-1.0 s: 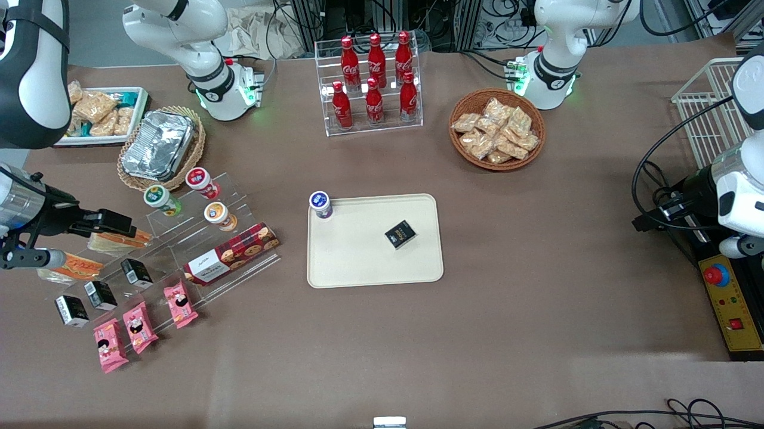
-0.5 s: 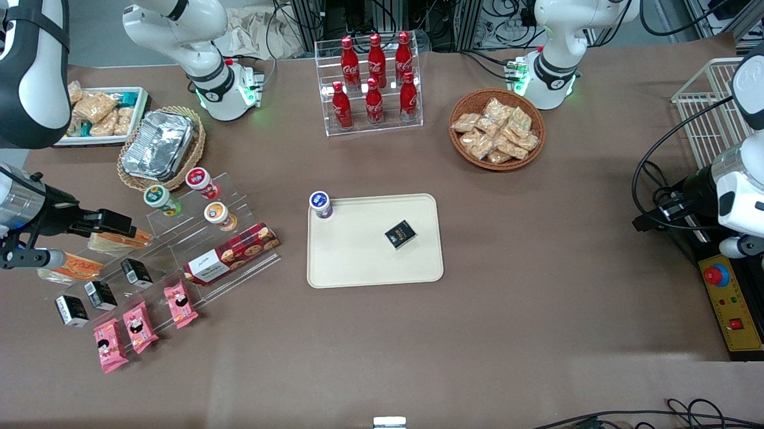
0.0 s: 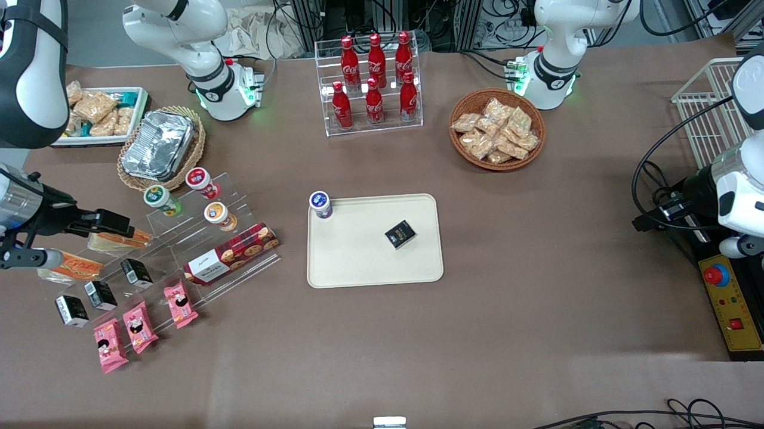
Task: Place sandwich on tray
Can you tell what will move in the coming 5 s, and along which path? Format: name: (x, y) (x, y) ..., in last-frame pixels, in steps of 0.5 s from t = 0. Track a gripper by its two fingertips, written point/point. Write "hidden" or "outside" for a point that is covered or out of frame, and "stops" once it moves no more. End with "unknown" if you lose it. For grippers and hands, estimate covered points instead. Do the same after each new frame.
wrapped triangular sandwich: (69, 266) (69, 266) (69, 266) (69, 266) (69, 266) (69, 266) (69, 266) (69, 266) (69, 266) (51, 266) (50, 260)
gripper: (91, 233)/(131, 233) (63, 220)/(104, 223) (34, 211)/(76, 218) (3, 207)/(40, 222) (11, 215)/(25, 248) (30, 229)/(26, 267) (45, 242)/(37, 279) (54, 242)/(46, 276) (57, 254)/(53, 267) (37, 261)/(35, 267) (29, 246)/(28, 252)

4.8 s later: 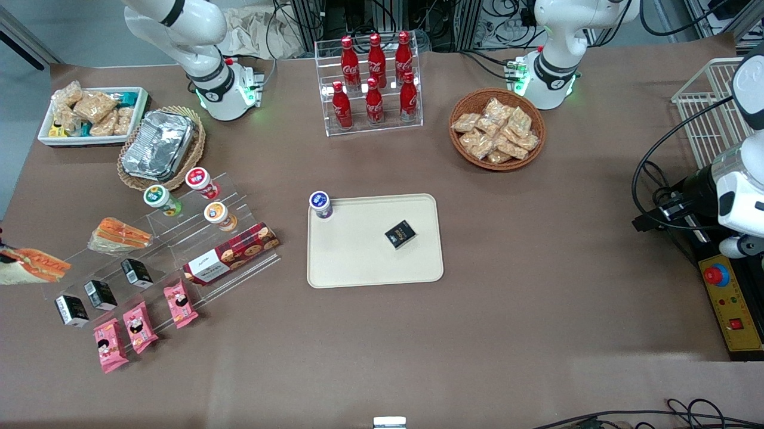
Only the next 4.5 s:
wrapped triangular sandwich: (31, 266) (84, 250) (146, 243) (209, 241) (291, 244) (347, 255) (359, 268) stops
gripper: (15, 255)/(13, 261) (76, 235)/(78, 239) (139, 226)/(144, 229) (188, 217)/(194, 217) (283, 225)/(289, 222) (322, 241)/(325, 236) (339, 260)/(341, 256) (344, 261)/(348, 247) (333, 270)/(347, 239) (255, 257)/(288, 232)

